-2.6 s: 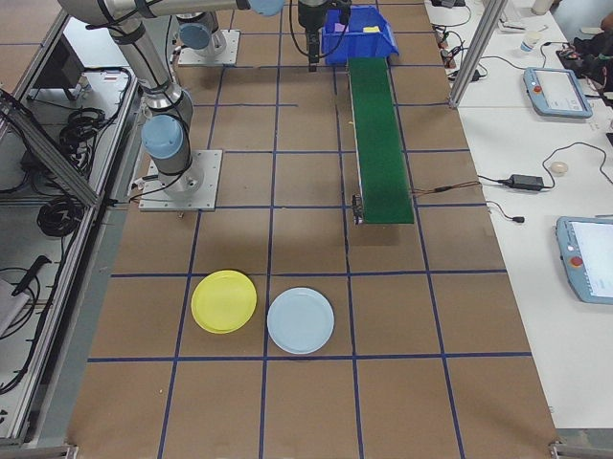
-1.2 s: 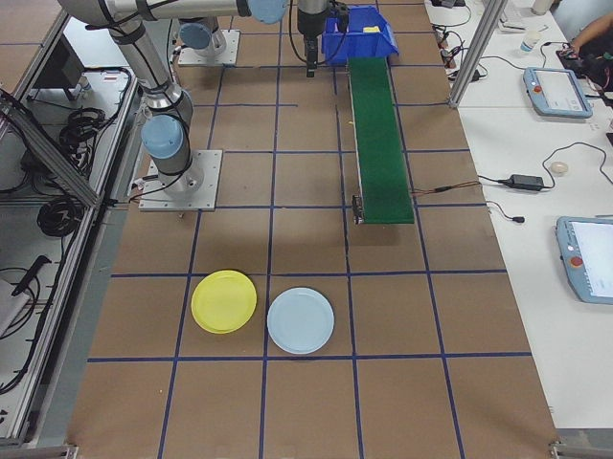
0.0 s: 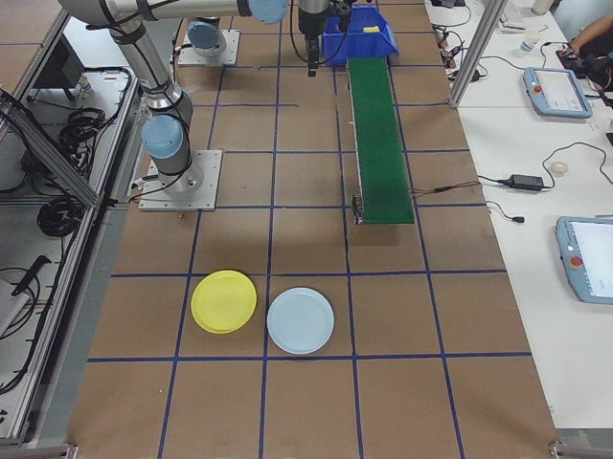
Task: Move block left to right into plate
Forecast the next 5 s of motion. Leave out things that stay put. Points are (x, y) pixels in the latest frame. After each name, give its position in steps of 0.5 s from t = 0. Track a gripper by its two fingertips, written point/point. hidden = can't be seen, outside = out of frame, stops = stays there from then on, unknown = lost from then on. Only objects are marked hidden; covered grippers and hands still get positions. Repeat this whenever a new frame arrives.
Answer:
purple block: hidden hidden hidden hidden hidden hidden (369, 57) (370, 62) (372, 68) (373, 71) hidden
robot's left gripper: (346, 21)/(346, 33) (345, 31)/(345, 37) (343, 35)/(343, 37) (351, 22)/(351, 25) (365, 15)/(365, 17) (370, 39)/(372, 45) (370, 44)/(373, 54) (367, 27)/(370, 38) outside/(359, 10) outside (375, 1)/(377, 14)
robot's right gripper: (311, 56)/(313, 76) (312, 56)/(314, 76) (311, 56)/(313, 76) (311, 57)/(313, 76) (311, 56)/(313, 76) (311, 56)/(313, 76) (308, 62)/(314, 80) (308, 66)/(315, 81) (311, 62)/(319, 80) (341, 70)/(350, 90) (371, 87)/(378, 109)

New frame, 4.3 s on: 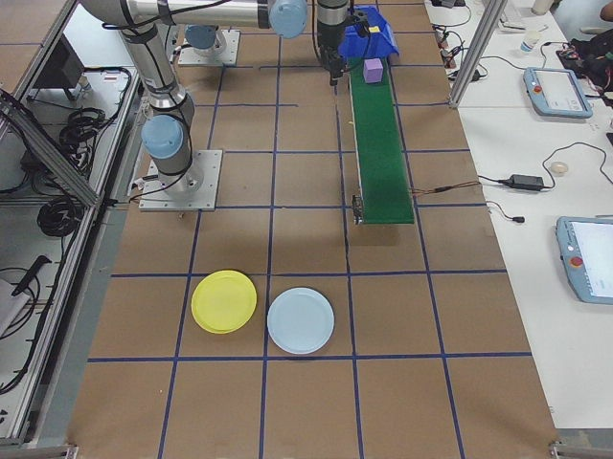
purple block: (373, 71) hidden hidden hidden hidden hidden hidden (380, 114) (381, 120) (384, 126) (391, 136)
yellow block: (371, 33) (371, 33) (371, 33) (371, 33) (371, 33) (371, 33) (368, 17) (365, 6) (364, 28) (364, 46) (365, 50)
robot's left gripper: outside outside/(372, 7) (378, 9)/(381, 22) (381, 23)/(385, 33) (379, 28)/(382, 39) (377, 38)/(378, 40) (378, 20)/(379, 22) (370, 3)/(371, 5) (369, 30)/(369, 33) (371, 48)/(371, 50) (372, 52)/(372, 55)
robot's right gripper: (325, 66)/(334, 85) (360, 78)/(368, 99) (375, 97)/(380, 119) (373, 99)/(373, 122) (372, 101)/(370, 123) (373, 103)/(370, 126) (379, 100)/(377, 123) (378, 102)/(377, 125) (377, 104)/(375, 126) (375, 130)/(376, 140) (385, 137)/(391, 146)

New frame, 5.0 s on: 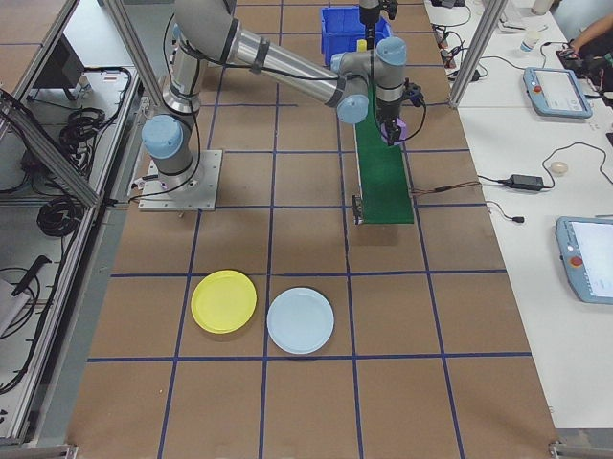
purple block: (394, 131) (366, 190) (338, 247) (309, 287) (283, 321) stops
yellow block: (365, 50) (367, 55) (369, 61) (369, 66) (370, 70) hidden hidden hidden hidden (373, 102) (373, 109)
robot's left gripper: (372, 52)/(372, 55) (370, 47)/(370, 59) (373, 38)/(373, 52) (363, 3)/(364, 17) outside outside stops
robot's right gripper: (386, 136)/(391, 145) (364, 178)/(373, 191) (321, 252)/(331, 267) (266, 301)/(279, 331) (275, 307)/(287, 336) (320, 255)/(335, 279) (361, 173)/(374, 194) (374, 133)/(382, 155) (378, 123)/(383, 145) stops

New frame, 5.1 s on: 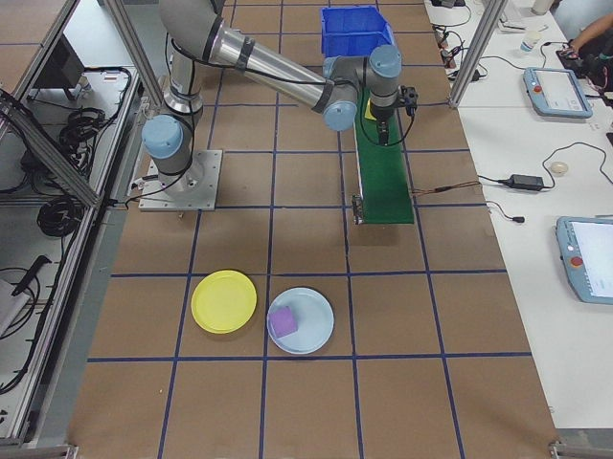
yellow block: (374, 110) (375, 116) (378, 125) (381, 135) (384, 144) (374, 182) (344, 236) (297, 270) (245, 293) (217, 305) (218, 304)
robot's right gripper: (381, 121)/(382, 143) (377, 112)/(377, 133) (375, 109)/(375, 131) (377, 114)/(378, 133) (383, 143)/(385, 147) (375, 176)/(379, 181) (344, 231)/(348, 239) (275, 295)/(276, 303) (216, 307)/(214, 318) (222, 289)/(216, 320) (239, 283)/(239, 313)

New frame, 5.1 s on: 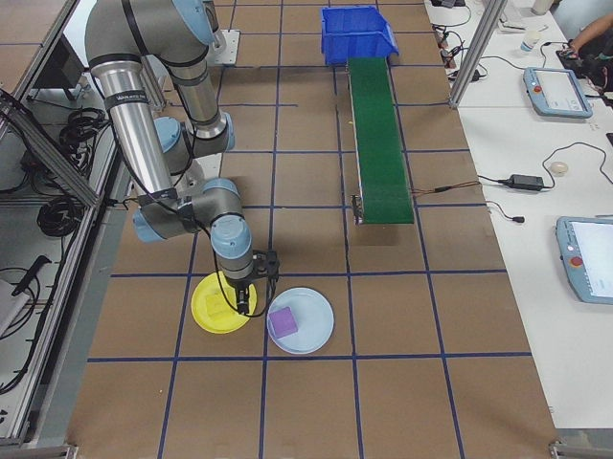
robot's right gripper: (246, 278)/(247, 308) (309, 225)/(320, 250) (345, 154)/(355, 175) (351, 85)/(360, 103) (345, 71)/(355, 88) (338, 75)/(347, 93) (334, 76)/(336, 95) stops

